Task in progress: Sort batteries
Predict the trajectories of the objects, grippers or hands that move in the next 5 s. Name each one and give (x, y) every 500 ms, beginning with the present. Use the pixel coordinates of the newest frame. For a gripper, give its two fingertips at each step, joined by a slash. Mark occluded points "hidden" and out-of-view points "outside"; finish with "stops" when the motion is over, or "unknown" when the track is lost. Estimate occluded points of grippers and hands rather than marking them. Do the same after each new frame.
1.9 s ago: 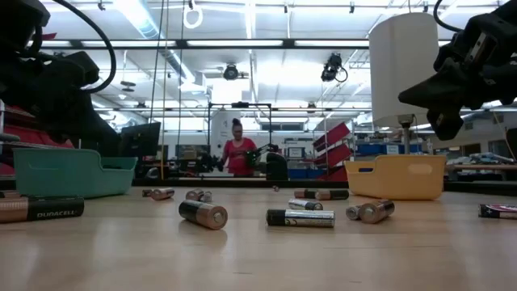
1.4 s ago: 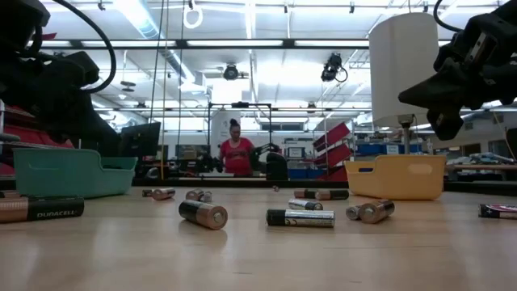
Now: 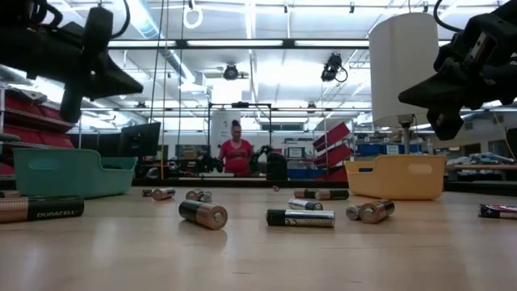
robot's left gripper: (143, 87)/(144, 85) (149, 62)/(149, 60) (148, 64)/(149, 61) (152, 21)/(152, 18) (157, 41)/(158, 30) (181, 81)/(182, 71) (144, 95)/(144, 79) (206, 127)/(191, 118) (234, 149)/(209, 144) (233, 178)/(198, 176) (217, 233)/(182, 239)
robot's right gripper: (399, 98)/(398, 100) (394, 73)/(393, 76) outside outside outside/(310, 6) (316, 15)/(316, 23) (332, 28)/(331, 33) (360, 10)/(356, 16) (383, 10)/(380, 16) (382, 18)/(379, 24) (382, 16)/(379, 22)

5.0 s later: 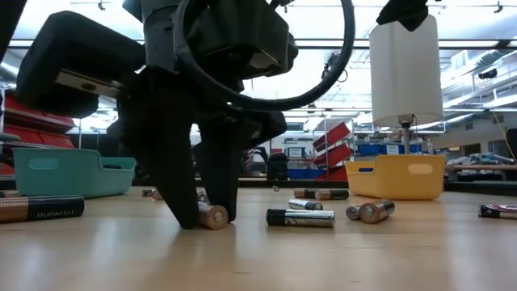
copper and black AA battery: (203, 214) (189, 210) (165, 179) (144, 116) hidden hidden hidden hidden hidden hidden hidden
copper and black AA battery: (162, 194) (162, 194) (162, 194) (162, 194) (162, 194) (162, 194) (162, 194) (162, 194) (160, 194) (152, 178) (143, 157)
robot's left gripper: (217, 233)/(182, 239) (179, 243)/(168, 244) (160, 178)/(154, 178) (134, 119)/(131, 119) (89, 146)/(82, 146) (128, 128)/(127, 124) (171, 143)/(180, 138) (161, 172)/(174, 169) (158, 192)/(171, 192) (157, 203)/(161, 204) (158, 175)/(162, 175)
robot's right gripper: (382, 16)/(379, 22) (382, 16)/(379, 22) (379, 12)/(376, 18) (369, 4)/(367, 10) outside/(364, 3) outside outside outside stops

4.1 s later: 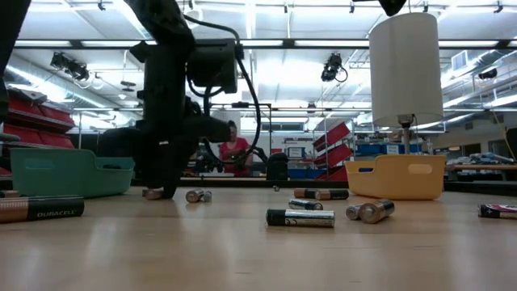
copper and black AA battery: (159, 194) (150, 173) (142, 153) hidden hidden hidden hidden hidden hidden hidden hidden
copper and black AA battery: (309, 194) (309, 194) (309, 194) (309, 194) (309, 194) (309, 194) (309, 194) (308, 194) (306, 193) (319, 177) (342, 150)
robot's left gripper: (155, 198)/(168, 198) (157, 203)/(161, 204) (154, 161)/(158, 161) (84, 141)/(88, 142) (129, 120)/(140, 118) (191, 100)/(199, 94) (205, 89)/(213, 82) (181, 92)/(187, 85) (140, 83)/(145, 78) (135, 77)/(140, 71) (139, 70)/(144, 63)
robot's right gripper: outside outside outside outside outside/(354, 1) (399, 83)/(381, 94) (352, 138)/(343, 144) (313, 166)/(312, 170) (310, 192)/(308, 193) (305, 205)/(304, 204) (299, 167)/(299, 167)

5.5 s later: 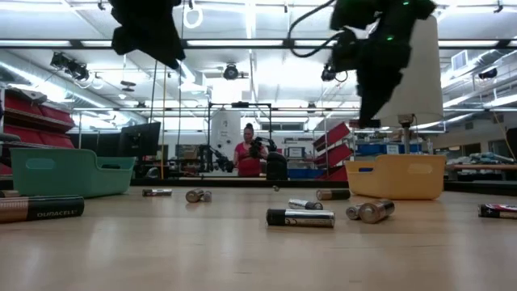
copper and black AA battery: (364, 124) (293, 44) (275, 23) (267, 9) (265, 2) hidden hidden hidden hidden hidden hidden
robot's left gripper: (177, 69)/(183, 61) (226, 48)/(233, 32) (254, 14)/outside (275, 4)/outside outside (273, 8)/(275, 4) (172, 90)/(174, 88) (111, 138)/(121, 137) (160, 121)/(166, 107) (189, 176)/(209, 173) (179, 176)/(203, 175)
robot's right gripper: (362, 125)/(362, 126) (288, 38)/(288, 44) (265, 15)/(266, 22) outside/(260, 5) outside outside/(261, 12) (286, 31)/(290, 46) (283, 34)/(286, 49) (306, 54)/(307, 69) (305, 54)/(307, 67) (300, 46)/(301, 60)

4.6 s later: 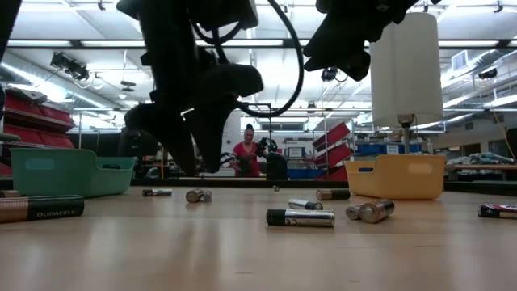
copper and black AA battery: (195, 196) (195, 196) (191, 196) (183, 185) (168, 159) (154, 133) (107, 124) hidden hidden hidden hidden
silver and black AAA battery: (206, 196) (206, 196) (206, 196) (216, 196) (241, 196) (266, 196) (291, 196) (312, 196) stops
robot's left gripper: (192, 174)/(214, 171) (184, 180)/(208, 179) (179, 200)/(201, 202) (187, 201)/(193, 202) (192, 188)/(197, 188) (213, 135)/(217, 134) (105, 123)/(106, 124) (66, 153)/(68, 154) (74, 146)/(80, 148) (116, 98)/(125, 92) (118, 77)/(126, 68)
robot's right gripper: (305, 54)/(306, 67) (300, 43)/(301, 58) (302, 40)/(301, 55) (305, 37)/(303, 53) (305, 39)/(303, 54) (297, 47)/(299, 61) (295, 47)/(298, 60) (324, 64)/(324, 78) (347, 62)/(342, 86) (316, 126)/(317, 140) (315, 175)/(317, 184)

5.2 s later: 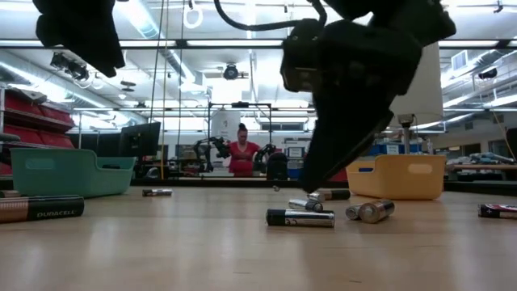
silver and black AAA battery: (305, 205) (300, 205) (296, 204) (262, 197) (248, 194) (263, 195) (286, 197) (301, 198) (306, 198) (309, 193) (301, 171)
robot's left gripper: (113, 77)/(121, 68) (92, 82)/(99, 74) (92, 78)/(99, 66) (104, 76)/(112, 65) (119, 65)/(132, 47) (116, 65)/(131, 47) (114, 66)/(128, 48) (120, 65)/(134, 47) (121, 64)/(135, 46) (121, 64)/(135, 46) (130, 63)/(143, 47)
robot's right gripper: (304, 183)/(306, 189) (307, 209)/(307, 205) (303, 206)/(303, 206) (276, 159)/(276, 159) (244, 176)/(249, 177) (234, 186)/(238, 186) (276, 164)/(268, 167) (323, 177)/(303, 178) (316, 209)/(301, 205) (309, 212)/(306, 211) (300, 157)/(299, 157)

